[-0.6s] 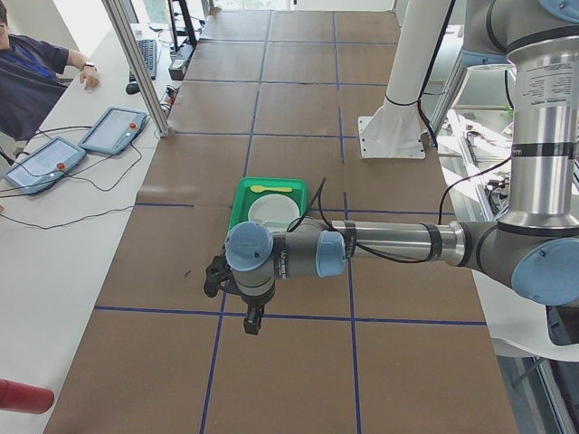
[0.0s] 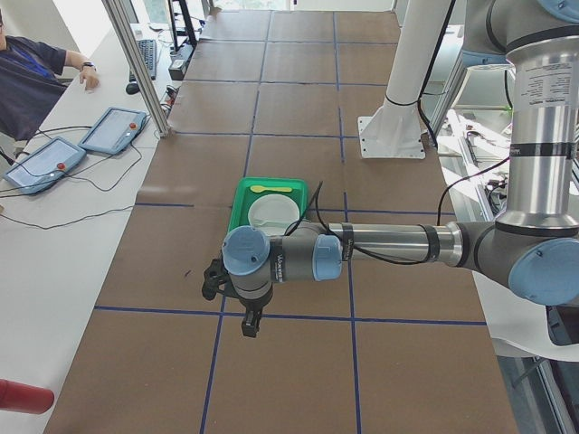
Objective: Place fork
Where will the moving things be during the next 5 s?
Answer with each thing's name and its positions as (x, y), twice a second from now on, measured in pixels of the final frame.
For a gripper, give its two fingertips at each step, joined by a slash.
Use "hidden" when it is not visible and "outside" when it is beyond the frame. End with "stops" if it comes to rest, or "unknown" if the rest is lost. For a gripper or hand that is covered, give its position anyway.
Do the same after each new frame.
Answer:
pale green plastic fork: (273, 222) (273, 222) (273, 222) (273, 222) (273, 222) (273, 222) (273, 220) (272, 222) (270, 224) (268, 228) (267, 238)
black robot gripper: (249, 337)/(251, 333) (249, 292)/(251, 287) (250, 246)/(251, 242) (255, 226)/(256, 222) (264, 231)/(265, 226) (268, 231)/(269, 227) (268, 227)/(269, 224) (266, 228)/(267, 225) (264, 230)/(265, 227) (262, 234)/(263, 231) (259, 242)/(260, 239)

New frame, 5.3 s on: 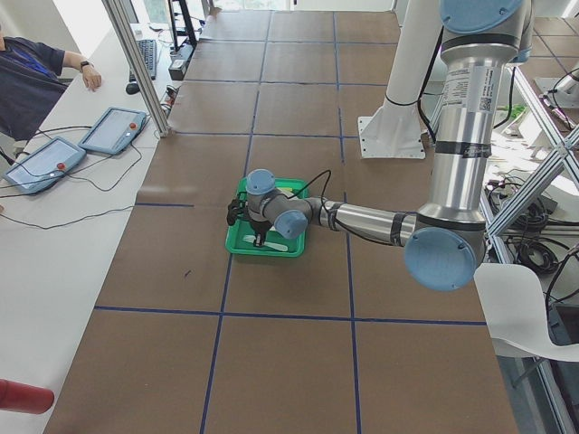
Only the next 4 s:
black robot gripper: (258, 247)/(259, 243) (243, 264)/(245, 260) (229, 281)/(231, 276) (214, 298)/(218, 293) (225, 312)/(228, 308) (237, 326)/(239, 322) (247, 338)/(249, 334) stops

